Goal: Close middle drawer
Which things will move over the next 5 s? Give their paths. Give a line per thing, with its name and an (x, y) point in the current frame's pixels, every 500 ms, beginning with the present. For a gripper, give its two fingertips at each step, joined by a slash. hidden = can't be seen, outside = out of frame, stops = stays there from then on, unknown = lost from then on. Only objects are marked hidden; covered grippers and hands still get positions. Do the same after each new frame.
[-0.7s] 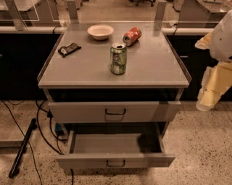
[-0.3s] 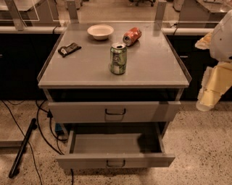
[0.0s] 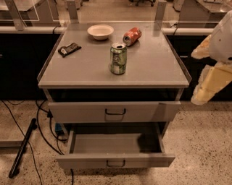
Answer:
robot gripper: (195, 102)/(193, 55) (185, 107)/(184, 93) (181, 119)/(179, 114) (179, 130)/(178, 126) (176, 142)/(175, 138) (172, 156)/(172, 152) (169, 167)/(168, 163) (165, 168)/(165, 165) (162, 169)/(162, 167) (158, 171)/(157, 167) (155, 170)/(155, 167)

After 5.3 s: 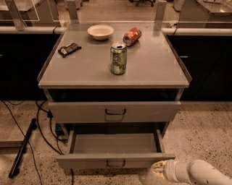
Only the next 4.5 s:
grey drawer with metal handle: (115, 144) (115, 143) (115, 140) (115, 137) (115, 134) (115, 130) (115, 126) stops
robot gripper: (153, 169)/(152, 166) (148, 167)/(148, 164) (144, 163)/(145, 160) (143, 159)/(144, 156) (141, 154)/(142, 151) (140, 150)/(141, 146) (139, 145)/(140, 142) (138, 144)/(139, 141) (137, 145)/(138, 142) (140, 152)/(140, 149)

